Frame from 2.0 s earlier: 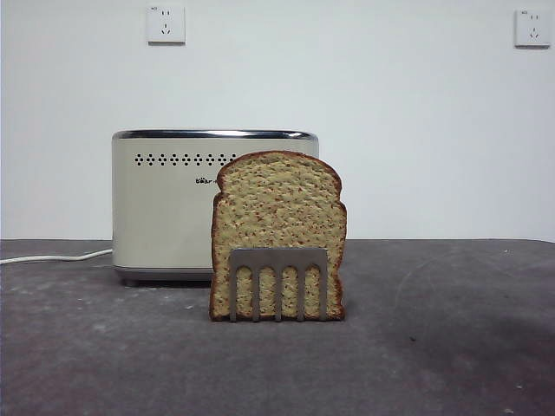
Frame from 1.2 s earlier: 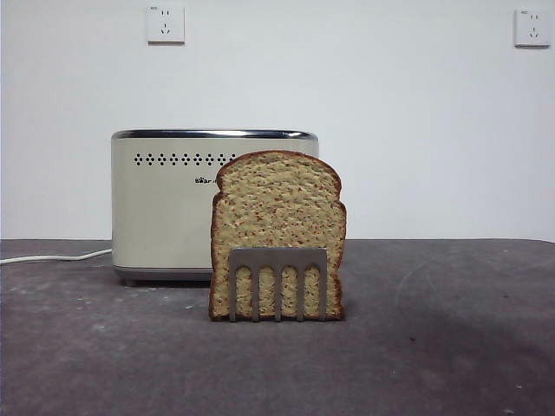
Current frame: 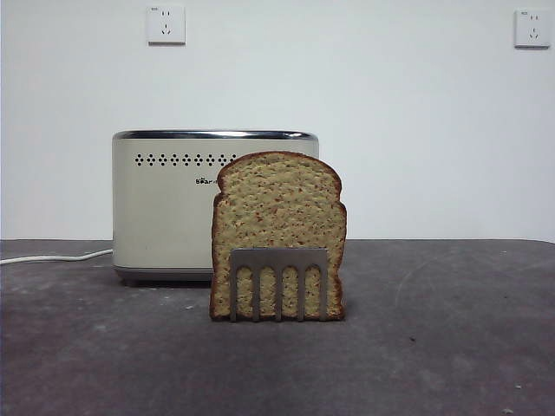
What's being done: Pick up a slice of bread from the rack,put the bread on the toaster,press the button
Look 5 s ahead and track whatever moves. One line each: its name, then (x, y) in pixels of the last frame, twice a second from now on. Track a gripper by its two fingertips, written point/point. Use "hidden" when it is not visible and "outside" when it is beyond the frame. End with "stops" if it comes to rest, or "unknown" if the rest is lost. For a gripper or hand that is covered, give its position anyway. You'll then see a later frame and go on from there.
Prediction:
slice of bread: (277, 237) (277, 237) (277, 237) (277, 237) (278, 237) (276, 203) (262, 76) (226, 29) (208, 50) (211, 92) (209, 123)
left gripper: outside outside outside (269, 86)/(255, 93) (284, 176)/(271, 171) (280, 172)/(277, 171) outside outside outside (208, 45)/(206, 45) (207, 75)/(205, 75)

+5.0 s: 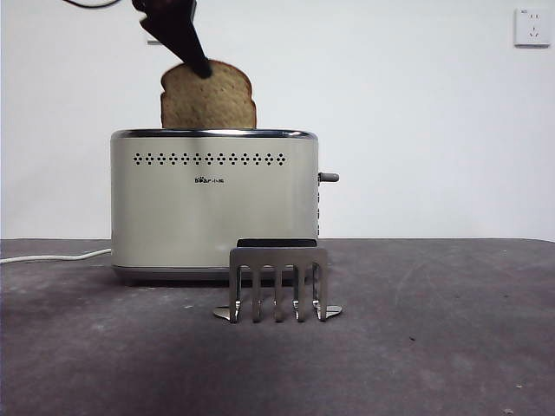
slice of bread: (209, 122) (205, 151) (205, 151) (205, 151) (205, 151) (205, 162) (205, 179) (205, 178) (205, 157) (205, 149) (205, 149)
gray toaster lever: (329, 178) (330, 179) (330, 179) (330, 179) (330, 179) (330, 191) (330, 211) (330, 210) (330, 188) (330, 179) (330, 179)
left gripper: (206, 75)/(205, 75) (222, 72)/(208, 73) outside outside outside outside outside outside outside outside outside
right gripper: outside outside (415, 17)/(412, 15) (369, 93)/(367, 91) (341, 145)/(339, 143) (328, 183)/(326, 181) (330, 204)/(329, 202) (341, 171)/(339, 169) (367, 67)/(365, 66) outside outside

